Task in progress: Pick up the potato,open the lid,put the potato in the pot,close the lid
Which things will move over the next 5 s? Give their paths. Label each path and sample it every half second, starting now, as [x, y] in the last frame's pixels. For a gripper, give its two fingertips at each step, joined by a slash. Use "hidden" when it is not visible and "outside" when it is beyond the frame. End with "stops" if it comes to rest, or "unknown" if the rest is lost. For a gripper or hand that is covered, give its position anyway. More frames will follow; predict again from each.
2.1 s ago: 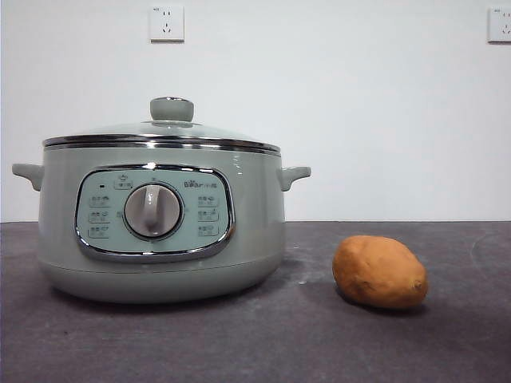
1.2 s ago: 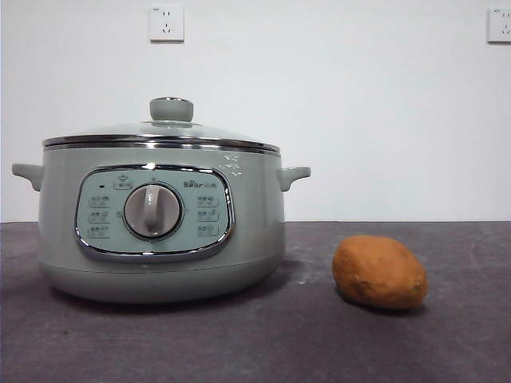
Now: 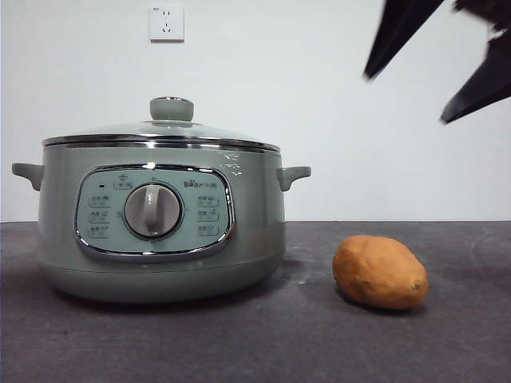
orange-brown potato: [380, 272] [380, 272] [388, 271] [421, 167] [456, 101] [449, 100] [403, 86] [284, 97] hidden hidden hidden
glass pot lid with knob: [162, 130] [162, 130] [162, 130] [162, 130] [162, 130] [156, 117] [126, 45] hidden hidden hidden [102, 36]
left gripper: outside outside outside [27, 41]/[49, 6] [133, 81]/[175, 54] [143, 105]/[190, 96] [105, 23]/[153, 18] outside outside outside [86, 6]/[130, 8]
right gripper: [367, 77]/[443, 121] [338, 223]/[418, 235] [344, 257]/[403, 254] [375, 152]/[436, 150] [407, 84]/[473, 85] [402, 82]/[468, 84] [364, 62]/[428, 72] [240, 85]/[295, 100] [157, 168]/[203, 176] [152, 184]/[202, 189] outside

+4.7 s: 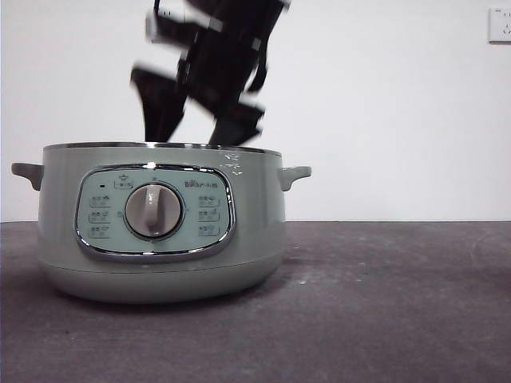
glass pot lid with knob: hidden [103, 38] [165, 122] [162, 128] stops
left gripper: outside [88, 8]/[132, 10] [153, 108]/[197, 105] [151, 117]/[195, 112] [148, 118]/[195, 110] [136, 58]/[179, 43] outside [12, 20]/[16, 12] outside outside outside
right gripper: [152, 166]/[204, 172] outside outside outside outside outside outside [451, 31]/[461, 39] [456, 36]/[467, 45] [459, 39]/[469, 49] [459, 39]/[469, 49]

